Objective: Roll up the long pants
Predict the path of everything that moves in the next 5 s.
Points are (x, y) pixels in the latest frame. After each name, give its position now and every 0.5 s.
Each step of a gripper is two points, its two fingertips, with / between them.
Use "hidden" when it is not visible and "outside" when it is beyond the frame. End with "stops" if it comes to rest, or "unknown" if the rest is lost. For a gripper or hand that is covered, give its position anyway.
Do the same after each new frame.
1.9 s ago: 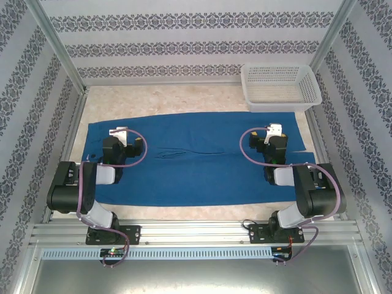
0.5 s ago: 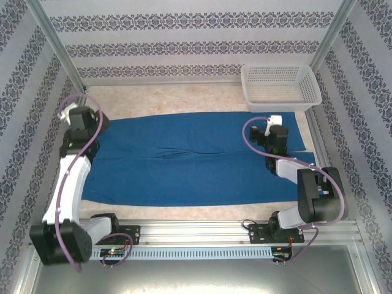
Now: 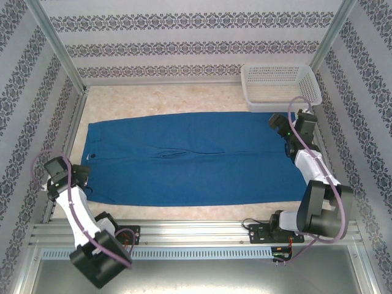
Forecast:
blue long pants: (196, 160) (196, 160) (196, 160) (195, 161) (195, 160) (195, 160) (195, 159) (195, 155) (194, 144) (195, 138) (196, 132)
robot's left gripper: (78, 196)/(84, 173) (84, 200)/(86, 177) (87, 205)/(88, 183) (85, 191)/(85, 191) (84, 190)/(84, 190) (84, 189)/(84, 189) (84, 187)/(84, 187) (84, 184)/(84, 183) (73, 164)/(73, 164) (76, 149)/(76, 149) (79, 130)/(79, 130)
robot's right gripper: (276, 119)/(292, 130) (289, 131)/(303, 146) (296, 146)/(307, 163) (307, 155)/(314, 174) (309, 177)/(311, 197) (299, 189)/(299, 207) (301, 201)/(301, 202) (309, 188)/(309, 188) (312, 150)/(312, 151) (305, 120)/(305, 120) (296, 104)/(296, 104)

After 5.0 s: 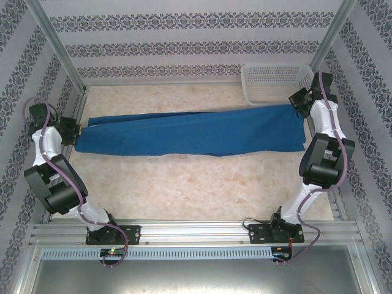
blue long pants: (196, 132) (196, 132) (197, 132) (197, 132) (197, 134) (197, 139) (197, 143) stops
robot's left gripper: (79, 130)/(79, 130) (82, 130)/(83, 127) (79, 127)/(79, 124) (103, 148)/(103, 148) (102, 148)/(102, 148) (96, 159)/(96, 159) (88, 167)/(96, 151) (90, 169)/(99, 149) (90, 167)/(100, 147) stops
robot's right gripper: (296, 104)/(296, 104) (290, 103)/(291, 104) (290, 99)/(293, 101) (278, 124)/(278, 124) (277, 132)/(277, 132) (280, 152)/(280, 152) (282, 133)/(303, 140) (290, 146)/(310, 153) (283, 153)/(301, 158) (285, 154)/(286, 154) (291, 137)/(312, 143)

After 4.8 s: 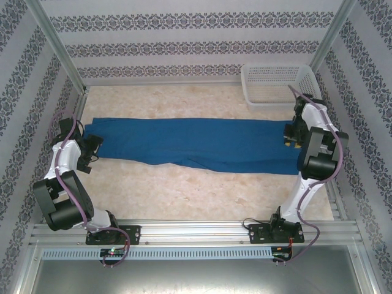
blue long pants: (198, 144) (199, 144) (200, 145) (190, 143) (178, 141) (165, 138) (154, 139) (146, 141) (145, 144) (146, 142) (148, 141)
robot's left gripper: (91, 166)/(100, 145) (91, 165)/(100, 145) (93, 165)/(102, 145) (91, 165)/(100, 144) (88, 164)/(98, 144) (86, 160)/(96, 139) (84, 158)/(95, 138) (84, 158)/(94, 137) (90, 141)/(92, 136) (124, 149)/(124, 149) (128, 136)/(128, 136)
robot's right gripper: (290, 145)/(295, 147) (294, 152)/(314, 159) (296, 157)/(297, 158) (302, 142)/(303, 142) (251, 105)/(252, 106) (158, 111)/(159, 111) (121, 117)/(122, 117) (107, 127)/(111, 129) (138, 125)/(148, 126) (183, 116)/(184, 116) (184, 140)/(184, 140)

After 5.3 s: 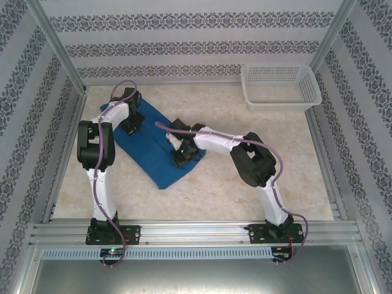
blue long pants: (151, 140) (160, 147) (160, 146) (160, 145) (160, 145) (159, 145) (159, 143) (159, 142) (160, 137) (160, 135) (160, 134)
robot's left gripper: (135, 130)/(135, 129) (155, 127)/(156, 127) (142, 123)/(159, 111) (125, 155)/(142, 140) (118, 171)/(133, 153) (122, 170)/(135, 153) (127, 180)/(140, 161) (120, 187)/(131, 165) (121, 179)/(132, 157) (131, 184)/(140, 162) (131, 174)/(137, 151)
robot's right gripper: (179, 163)/(179, 163) (161, 194)/(169, 187) (168, 197)/(177, 179) (171, 203)/(175, 183) (173, 187)/(173, 187) (164, 184)/(165, 183) (167, 181)/(167, 180) (168, 171)/(168, 170) (164, 162)/(164, 162) (166, 158)/(166, 157) (167, 157)/(167, 156)

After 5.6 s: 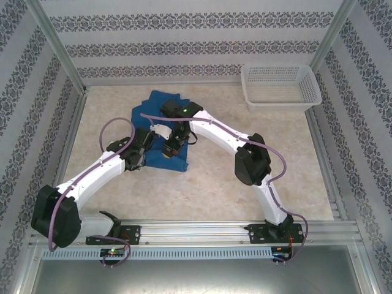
blue long pants: (160, 132) (161, 130) (162, 127) (162, 125) (162, 125) (163, 125) (164, 128) (166, 130) (166, 133) (166, 137) (165, 139)
robot's left gripper: (134, 155)/(134, 154) (135, 152)/(136, 150) (134, 156)/(138, 149) (134, 153)/(144, 137) (133, 147)/(144, 130) (133, 146)/(143, 129) (132, 144)/(142, 126) (124, 132)/(135, 114) (122, 138)/(122, 138) (128, 146)/(128, 146) (153, 141)/(153, 141)
robot's right gripper: (168, 155)/(168, 155) (169, 150)/(169, 150) (176, 148)/(185, 141) (163, 158)/(171, 143) (165, 166)/(171, 150) (161, 167)/(164, 151) (158, 148)/(158, 147) (162, 158)/(163, 157) (157, 155)/(157, 154) (165, 149)/(166, 149) (162, 153)/(163, 153)

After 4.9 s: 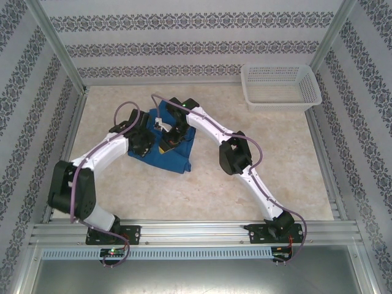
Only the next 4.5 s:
blue long pants: (165, 140) (164, 139) (162, 138) (162, 137) (162, 136) (162, 135) (162, 139) (164, 136) (171, 131) (175, 129)
robot's left gripper: (151, 145)/(151, 145) (154, 142)/(154, 142) (150, 142)/(150, 142) (151, 141)/(151, 141) (150, 137)/(150, 137) (122, 119)/(131, 102) (121, 131)/(127, 120) (124, 129)/(126, 125) (149, 130)/(153, 126) (160, 122)/(163, 118)
robot's right gripper: (163, 153)/(163, 153) (164, 156)/(172, 152) (175, 150)/(186, 139) (163, 173)/(167, 156) (164, 155)/(164, 154) (165, 160)/(165, 158) (160, 150)/(162, 149) (167, 140)/(169, 139) (174, 135)/(176, 135) (176, 137)/(186, 137)

